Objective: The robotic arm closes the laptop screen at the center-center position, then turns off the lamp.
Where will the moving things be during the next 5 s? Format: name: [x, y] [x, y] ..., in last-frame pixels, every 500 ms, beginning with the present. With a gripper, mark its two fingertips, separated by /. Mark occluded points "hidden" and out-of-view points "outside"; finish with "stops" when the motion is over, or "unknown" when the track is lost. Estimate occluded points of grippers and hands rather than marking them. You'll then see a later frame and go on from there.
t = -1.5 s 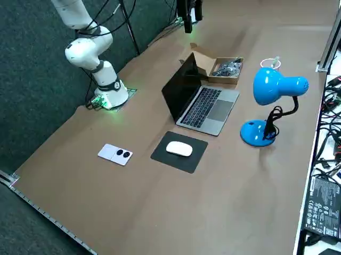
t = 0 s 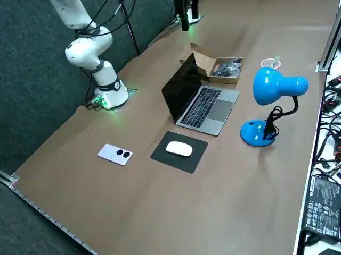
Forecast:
silver laptop: [199, 98] [199, 98] [199, 98] [199, 98] [199, 98] [199, 98] [199, 98] [203, 101] [206, 105] [208, 107] [208, 109]
black robot gripper: [185, 30]/[196, 18] [174, 35]/[181, 27] [165, 41]/[168, 38] [164, 53]/[167, 50] [164, 63]/[166, 60] [169, 69]/[171, 66] [174, 74]/[175, 72] [186, 77]/[187, 74] [198, 80]/[200, 77] [206, 87]/[207, 84] [212, 95]/[213, 93]

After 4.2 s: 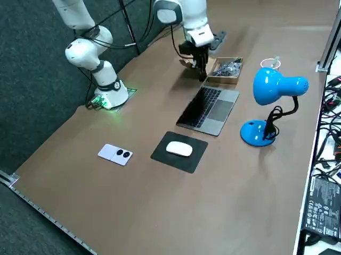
black robot gripper: [202, 81]/[204, 78] [208, 90]/[209, 87] [214, 98]/[215, 96] [218, 104]/[220, 101] [219, 102]/[221, 99] [219, 92]/[221, 90] [221, 86]/[223, 83] [224, 80]/[226, 77] [229, 79]/[232, 76] [235, 79]/[238, 77] [241, 80]/[245, 77]

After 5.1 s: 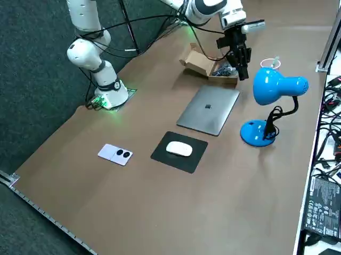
black robot gripper: [242, 80]/[246, 78] [246, 87]/[250, 84] [246, 101]/[251, 98] [248, 111]/[252, 108] [251, 115]/[255, 112] [251, 117]/[255, 115] [251, 119]/[255, 117] [251, 122]/[255, 119] [251, 123]/[255, 121] stops

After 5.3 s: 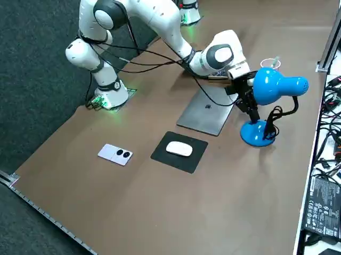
black robot gripper: [254, 123]/[258, 120] [256, 123]/[259, 121] [259, 121]/[263, 119] [264, 119]/[267, 116] [260, 108]/[265, 105] [256, 96]/[261, 93] [244, 90]/[250, 87] [233, 81]/[240, 77] [222, 68]/[231, 61] [212, 54]/[222, 46] [202, 48]/[212, 38]

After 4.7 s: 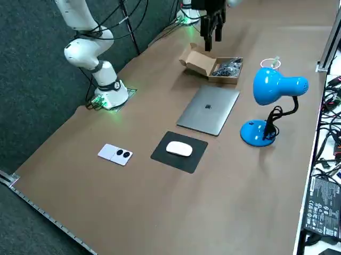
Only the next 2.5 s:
black robot gripper: [208, 50]/[218, 40] [198, 47]/[209, 36] [188, 45]/[200, 32] [185, 43]/[197, 30] [186, 41]/[198, 28] [187, 39]/[198, 26]

